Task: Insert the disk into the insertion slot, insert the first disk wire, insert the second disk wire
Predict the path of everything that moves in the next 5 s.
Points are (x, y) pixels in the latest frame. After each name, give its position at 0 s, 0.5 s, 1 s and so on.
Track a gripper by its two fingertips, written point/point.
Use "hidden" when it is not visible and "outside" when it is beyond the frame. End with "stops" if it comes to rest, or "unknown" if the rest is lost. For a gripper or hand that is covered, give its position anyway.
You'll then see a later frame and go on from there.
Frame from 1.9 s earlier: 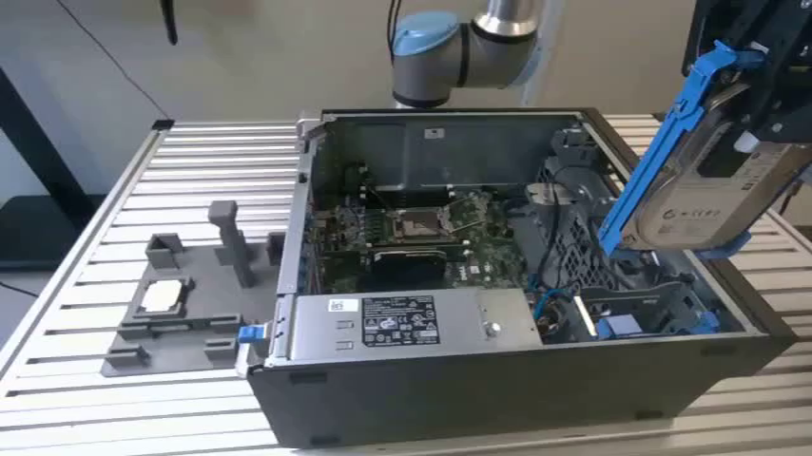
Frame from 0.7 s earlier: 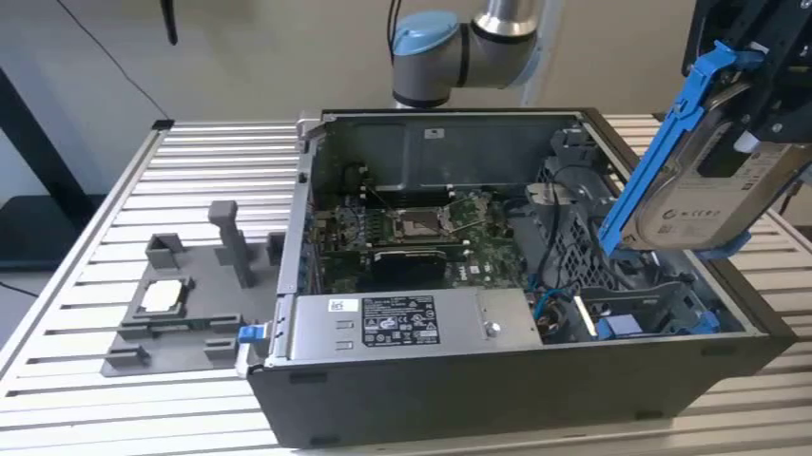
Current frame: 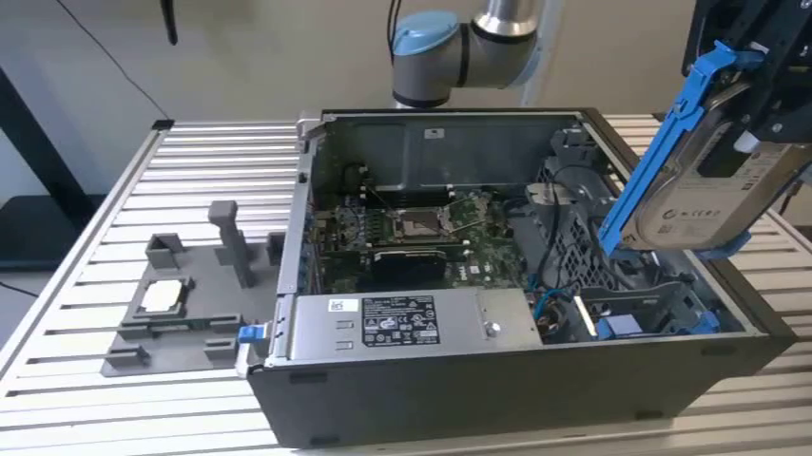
hard disk in blue caddy: (726, 160) (726, 163) (723, 169) (715, 179) (708, 191) (702, 200) (700, 206) (698, 210) (697, 213) stops
gripper: (692, 151)/(712, 171) (693, 152)/(713, 171) (691, 159)/(710, 178) (685, 169)/(703, 189) (677, 183)/(694, 203) (673, 190)/(690, 210) (671, 194)/(688, 214) (670, 198)/(688, 218) (669, 202)/(687, 222) stops

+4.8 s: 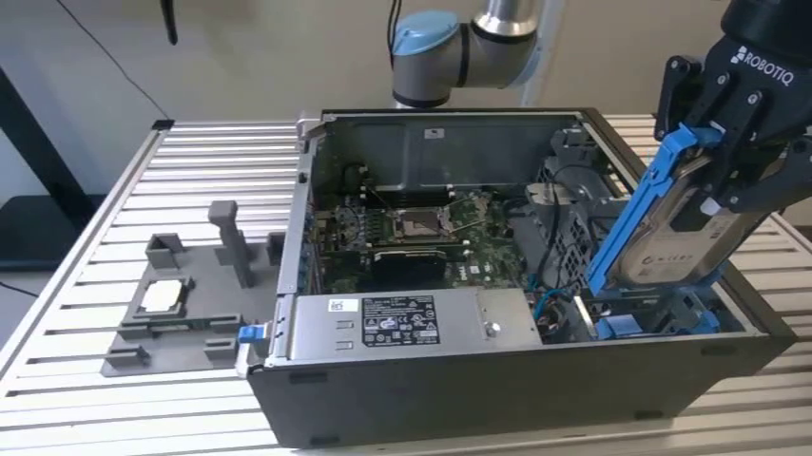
hard disk in blue caddy: (695, 218) (695, 218) (695, 219) (695, 220) (692, 228) (688, 236) (685, 243) (679, 250) (668, 257) (657, 271) (643, 295)
gripper: (668, 206)/(685, 226) (668, 206)/(685, 226) (667, 205)/(685, 226) (668, 207)/(685, 227) (665, 217)/(682, 237) (664, 225)/(680, 245) (664, 232)/(680, 252) (661, 237)/(676, 256) (656, 240)/(671, 260) (648, 249)/(662, 268) (647, 249)/(662, 269)

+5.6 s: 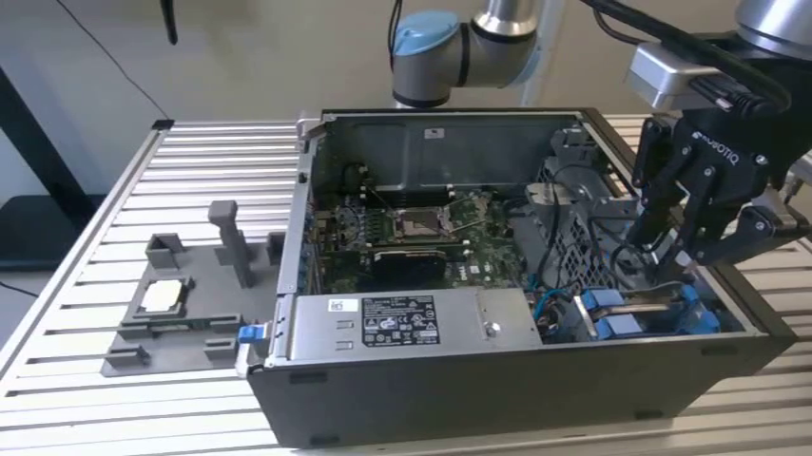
gripper: (645, 245)/(665, 272) (646, 239)/(670, 270) (647, 236)/(671, 267) (647, 235)/(671, 267) (649, 233)/(673, 265) (653, 226)/(677, 257) (656, 217)/(680, 248) (660, 212)/(685, 242) (659, 210)/(683, 239) (655, 211)/(679, 239) (654, 213)/(676, 240)

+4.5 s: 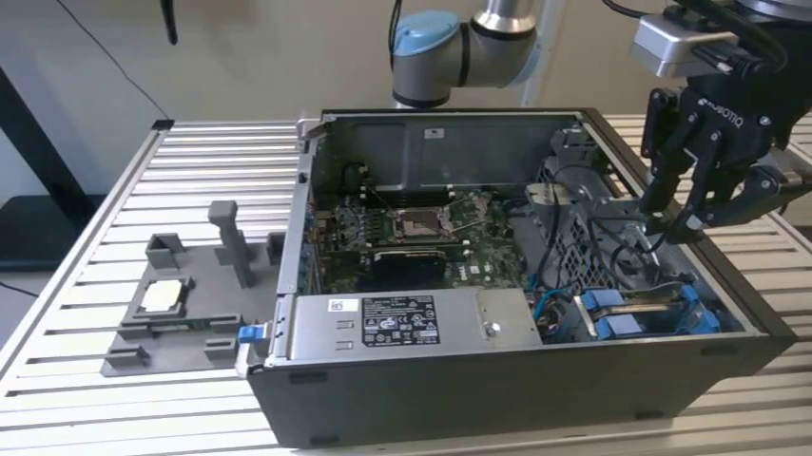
gripper: (655, 211)/(679, 239) (654, 213)/(676, 240) (656, 219)/(670, 236) (657, 221)/(668, 234) (660, 224)/(665, 231) (660, 226)/(666, 233) (659, 232)/(665, 238) (659, 237)/(665, 244) (659, 242)/(665, 249) (660, 247)/(666, 254) (659, 252)/(665, 259)

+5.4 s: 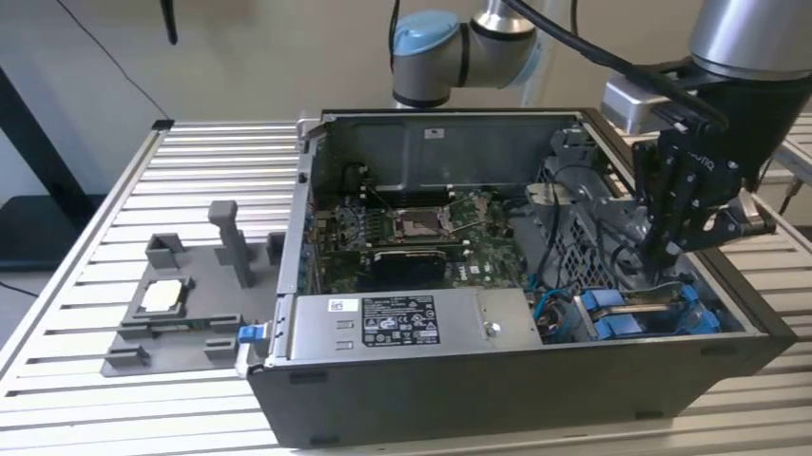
gripper: (657, 256)/(663, 263) (658, 261)/(664, 268) (661, 264)/(668, 271) (666, 266)/(672, 273) (669, 268)/(675, 276) (669, 272)/(675, 279) (666, 276)/(672, 283) (666, 280)/(672, 287) stops

